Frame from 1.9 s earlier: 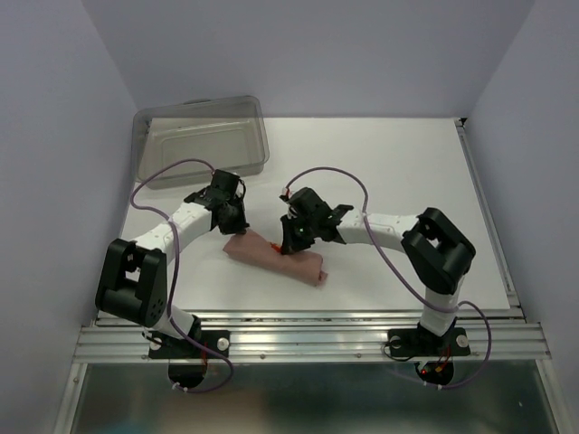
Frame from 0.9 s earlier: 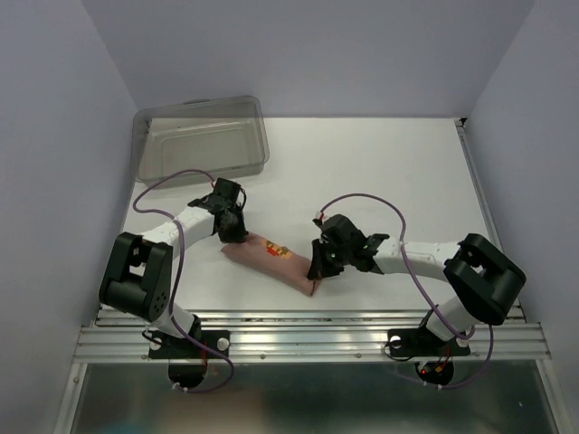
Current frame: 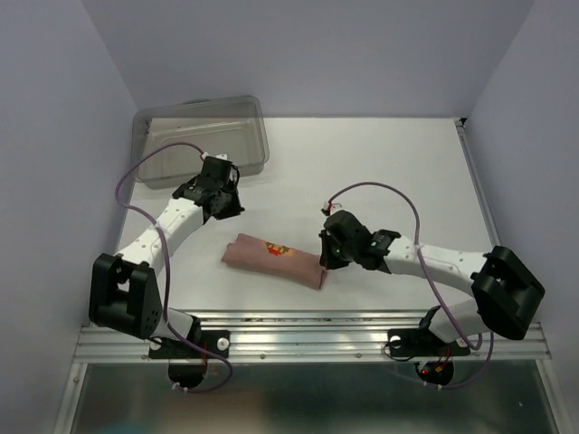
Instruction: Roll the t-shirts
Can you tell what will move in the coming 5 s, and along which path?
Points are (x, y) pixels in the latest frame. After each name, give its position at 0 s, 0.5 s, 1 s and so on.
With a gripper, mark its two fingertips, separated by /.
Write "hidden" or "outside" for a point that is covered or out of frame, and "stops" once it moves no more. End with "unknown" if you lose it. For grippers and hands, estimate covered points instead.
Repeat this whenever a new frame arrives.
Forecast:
clear plastic bin: (201, 142) (201, 142) (201, 142) (201, 142) (201, 142) (201, 142) (226, 150) (237, 153) (243, 155) (249, 156) (250, 156)
robot's left gripper: (239, 212)/(239, 212) (246, 223)/(246, 223) (261, 249)/(261, 249) (263, 199)/(263, 199) (244, 143)/(262, 141) (262, 157)/(283, 156) (293, 169)/(311, 169) (312, 162)/(332, 165) (276, 129)/(300, 128) (209, 171)/(235, 165) (228, 242)/(250, 235)
robot's right gripper: (321, 261)/(321, 261) (309, 264)/(309, 264) (312, 276)/(312, 276) (306, 247)/(308, 246) (301, 221)/(326, 216) (323, 219)/(350, 217) (326, 221)/(353, 221) (325, 255)/(348, 261) (312, 267)/(330, 277) (311, 270)/(315, 272) (326, 257)/(326, 257)

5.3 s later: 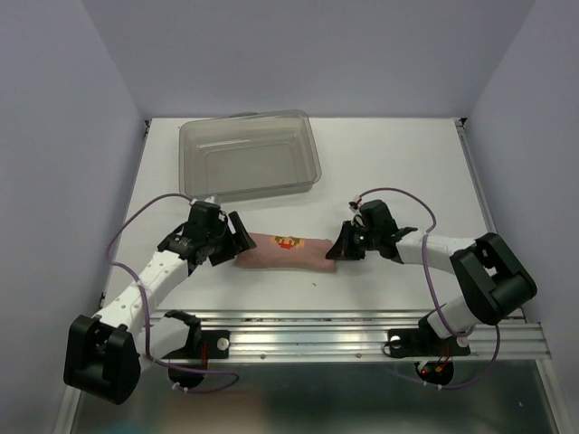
rolled pink t-shirt: (286, 252) (286, 252) (287, 252) (290, 247) (291, 232) (275, 193) (257, 166) (254, 173) (254, 180) stops
robot's left gripper: (234, 254)/(255, 244) (235, 259)/(254, 247) (250, 252)/(256, 249) (250, 247)/(253, 245) (252, 229)/(255, 228) (236, 172)/(239, 171) (215, 164)/(218, 162) (218, 174)/(221, 173) (220, 186)/(223, 185) (220, 192)/(223, 190) (211, 192)/(227, 185)
robot's right gripper: (328, 256)/(328, 256) (328, 256)/(328, 256) (327, 256)/(327, 256) (329, 255)/(329, 255) (330, 243)/(330, 243) (322, 188)/(322, 188) (297, 164)/(297, 164) (291, 174)/(291, 174) (290, 178)/(290, 178) (288, 179)/(288, 179) (282, 181)/(293, 176)

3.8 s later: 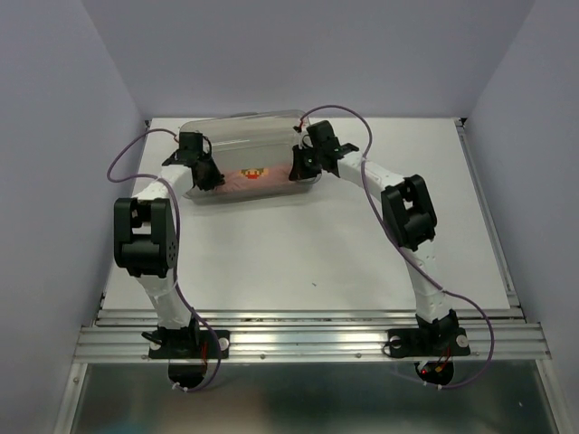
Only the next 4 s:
robot's left gripper: (220, 184)/(223, 182) (221, 191)/(224, 190) (214, 195)/(227, 189) (209, 176)/(223, 170) (223, 169)/(223, 169) (235, 167)/(235, 167) (240, 178)/(240, 178) (240, 179)/(240, 179) (223, 132)/(226, 131)
robot's right gripper: (290, 178)/(290, 178) (289, 179)/(289, 179) (286, 180)/(290, 179) (281, 178)/(295, 172) (279, 163)/(288, 160) (269, 161)/(279, 159) (269, 173)/(278, 172) (267, 172)/(281, 170) (284, 132)/(309, 127)

